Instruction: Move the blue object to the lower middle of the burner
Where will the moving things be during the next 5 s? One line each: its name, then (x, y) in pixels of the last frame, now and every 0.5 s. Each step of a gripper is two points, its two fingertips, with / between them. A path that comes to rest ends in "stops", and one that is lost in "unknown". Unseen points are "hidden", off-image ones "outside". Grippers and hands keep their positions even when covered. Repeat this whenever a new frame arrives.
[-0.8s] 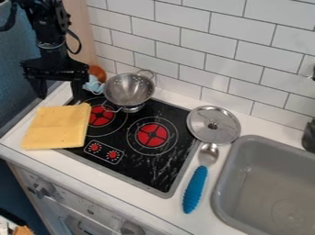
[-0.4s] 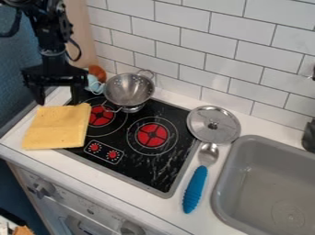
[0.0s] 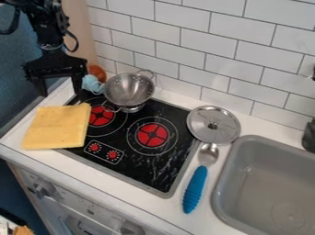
light blue and brown plush toy: (92, 80) (92, 80) (92, 80) (94, 80) (96, 79) (94, 79) (91, 85) (88, 91) (92, 106) (97, 123) (102, 139)
black robot gripper: (44, 97)/(78, 94) (58, 90)/(89, 86) (72, 89)/(102, 83) (82, 91)/(104, 85) (89, 92)/(101, 88) (86, 91)/(99, 87) (80, 98)/(94, 95) (73, 104)/(89, 102) (74, 118)/(94, 117) (77, 134)/(103, 133) (80, 150)/(111, 150)

